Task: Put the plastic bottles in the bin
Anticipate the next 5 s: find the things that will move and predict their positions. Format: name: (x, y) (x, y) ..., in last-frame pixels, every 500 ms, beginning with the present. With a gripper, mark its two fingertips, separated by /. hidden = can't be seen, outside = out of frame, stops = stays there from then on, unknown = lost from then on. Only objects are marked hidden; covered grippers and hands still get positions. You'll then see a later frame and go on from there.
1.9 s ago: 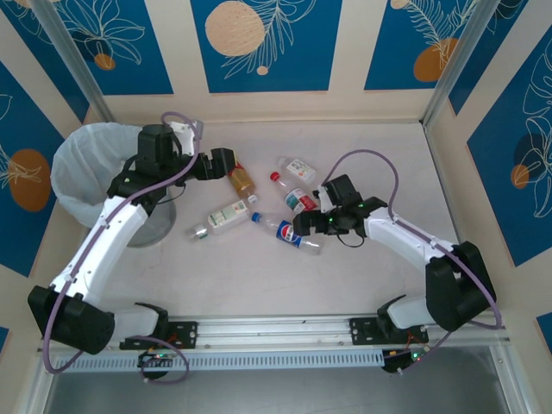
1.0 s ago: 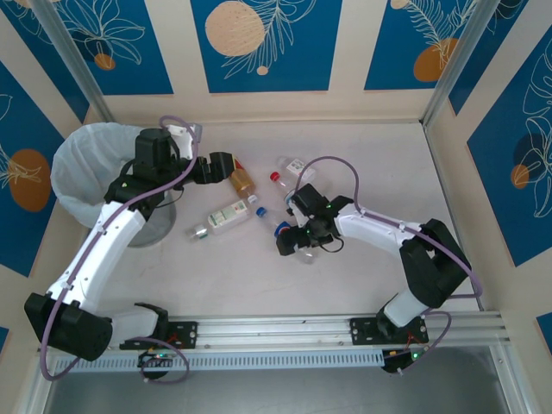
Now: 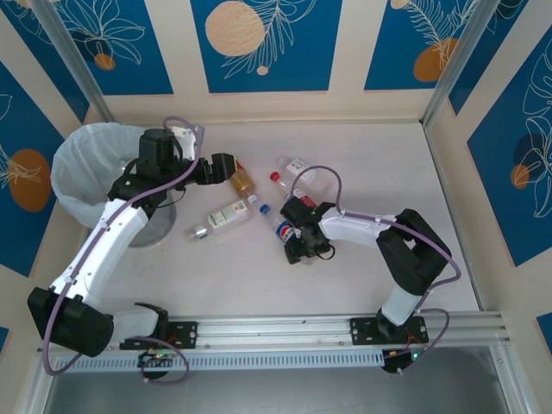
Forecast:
Pepsi bottle with blue cap: (287, 236) (283, 229) (277, 213) (269, 196) (262, 186) (259, 183) (258, 181) (257, 181) (253, 178) (234, 166) (186, 141)
robot's left gripper: (209, 164)/(235, 163) (208, 165)/(234, 163) (214, 173)/(238, 171) (230, 169)/(250, 169) (249, 179)/(269, 180) (257, 171)/(273, 170) (259, 168)/(271, 168) (259, 168)/(271, 167) (255, 166)/(267, 166) (237, 151)/(251, 150) (179, 103)/(195, 101)
robot's right gripper: (295, 257)/(314, 250) (293, 256)/(310, 249) (286, 237)/(302, 231) (270, 227)/(285, 222) (258, 216)/(272, 213) (251, 216)/(266, 212) (251, 211)/(265, 207) (244, 209)/(265, 202) (250, 208)/(273, 196) (269, 192)/(292, 186) (275, 189)/(298, 188)

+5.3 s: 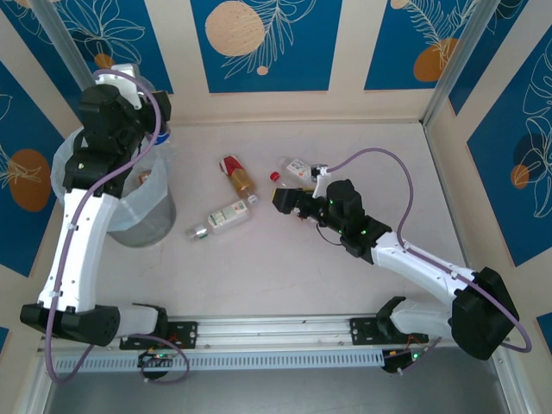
Pepsi bottle with blue cap: (157, 126) hidden hidden hidden hidden hidden (104, 188) stops
robot's left gripper: (139, 97)/(160, 95) (82, 106)/(106, 101) (67, 141)/(90, 134) (79, 161)/(103, 154) (74, 161)/(109, 149) (103, 149)/(139, 138) (164, 143)/(200, 145) (213, 168)/(241, 181) (220, 199)/(241, 221) (217, 209)/(234, 231) (221, 211)/(236, 230)
robot's right gripper: (275, 190)/(299, 190) (276, 191)/(299, 190) (277, 192)/(300, 192) (276, 194)/(300, 195) (276, 195)/(300, 195) (276, 195)/(300, 197) (281, 198)/(305, 200) (295, 201)/(320, 207) (309, 201)/(334, 209) (305, 205)/(329, 211) (304, 207)/(327, 212)

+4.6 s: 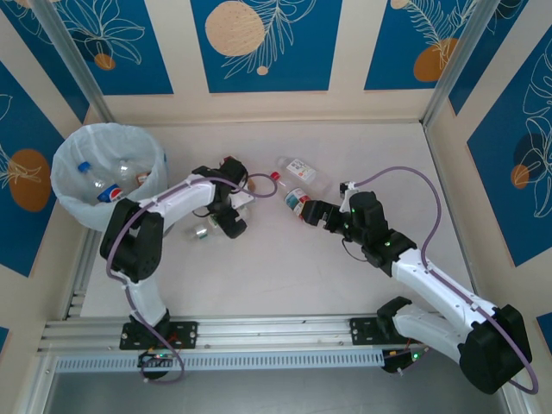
clear bottle with white and green label: (221, 219) (222, 223) (223, 228) (224, 227) (227, 220) (231, 211) (231, 195) (219, 168) (183, 150) (149, 147) (121, 149)
robot's left gripper: (216, 209)/(234, 231) (224, 213)/(239, 231) (227, 220)/(241, 236) (229, 220)/(239, 233) (233, 214)/(243, 225) (237, 206)/(248, 216) (243, 184)/(255, 194) (227, 148)/(242, 155) (181, 124)/(198, 126) (136, 111)/(155, 108) (89, 121)/(108, 113)
robot's right gripper: (305, 206)/(328, 211) (304, 207)/(327, 212) (304, 206)/(327, 211) (303, 206)/(327, 210) (293, 213)/(317, 209) (279, 223)/(303, 208) (275, 218)/(300, 202) (276, 211)/(302, 198) (282, 205)/(309, 196) stops

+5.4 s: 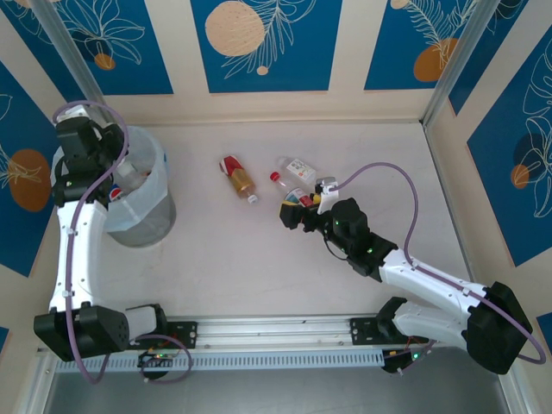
clear bottle with white and green label: (119, 166) (125, 176) (128, 177) (130, 177) (130, 177) hidden hidden hidden hidden hidden hidden
water bottle with red cap: (296, 199) (296, 199) (296, 199) (296, 199) (296, 199) (296, 199) (296, 199) (296, 199) (293, 198) (293, 191) (293, 184)
robot's left gripper: (95, 141)/(112, 132) (108, 158)/(126, 149) (113, 165)/(136, 153) (112, 162)/(142, 148) (118, 156)/(151, 143) (156, 152)/(189, 146) (169, 151)/(198, 146) (170, 156)/(200, 151) (171, 159)/(200, 154) (171, 159)/(201, 154) (178, 162)/(206, 154)
robot's right gripper: (284, 202)/(311, 195) (282, 203)/(308, 196) (280, 203)/(307, 196) (280, 201)/(307, 195) (293, 202)/(322, 199) (305, 209)/(334, 205) (299, 216)/(326, 209) (298, 221)/(322, 215) (297, 223)/(314, 217) (295, 219)/(311, 214) (297, 211)/(313, 206)

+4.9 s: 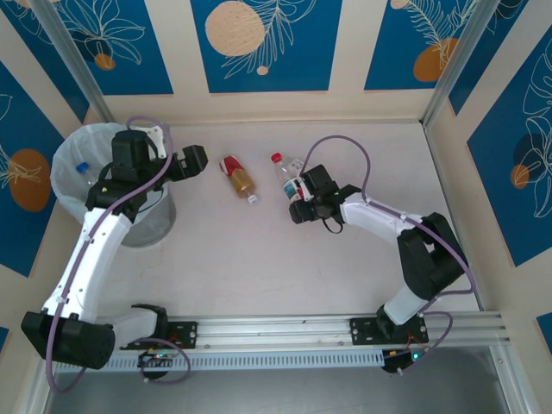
water bottle with red cap: (293, 186) (293, 176) (287, 170) (274, 171) (266, 174) (263, 175) (261, 176) (251, 171) (225, 159) (166, 133) (129, 133)
robot's left gripper: (175, 162)/(203, 154) (201, 161)/(226, 154) (239, 156)/(260, 157) (248, 148)/(268, 148) (253, 133)/(266, 135) (255, 134)/(263, 134) (254, 134)/(262, 135) (248, 134)/(257, 134) (213, 119)/(223, 119) (144, 92)/(155, 90) (86, 77)/(102, 76)
robot's right gripper: (297, 212)/(312, 207) (295, 204)/(310, 199) (285, 194)/(299, 189) (271, 199)/(283, 193) (263, 203)/(274, 196) (262, 203)/(273, 196) (260, 205)/(276, 195) (273, 204)/(295, 190) (292, 196)/(317, 190) stops

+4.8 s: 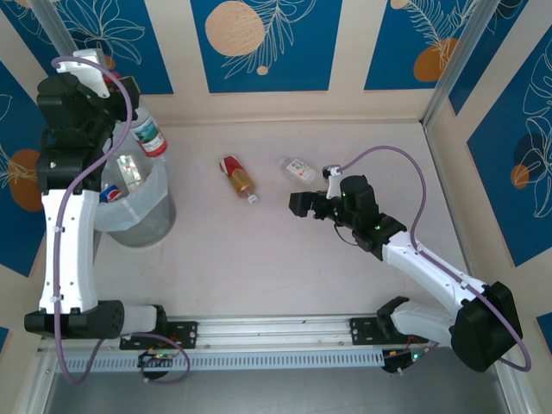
water bottle with red cap: (142, 128) (110, 142) (108, 161) (112, 177) stops
robot's left gripper: (113, 82)/(127, 81) (85, 93)/(101, 95) (76, 111)/(95, 113) (70, 116)/(112, 118) (82, 114)/(121, 104) (133, 121)/(171, 115) (189, 140)/(223, 134) (211, 163)/(241, 157) (225, 172)/(253, 164) (226, 184)/(250, 176) (232, 182)/(252, 178)
robot's right gripper: (292, 196)/(317, 193) (292, 195)/(317, 193) (293, 195)/(318, 193) (294, 195)/(319, 192) (296, 194)/(322, 193) (300, 195)/(326, 197) (301, 196)/(327, 200) (307, 196)/(333, 201) (308, 199)/(334, 204) stops

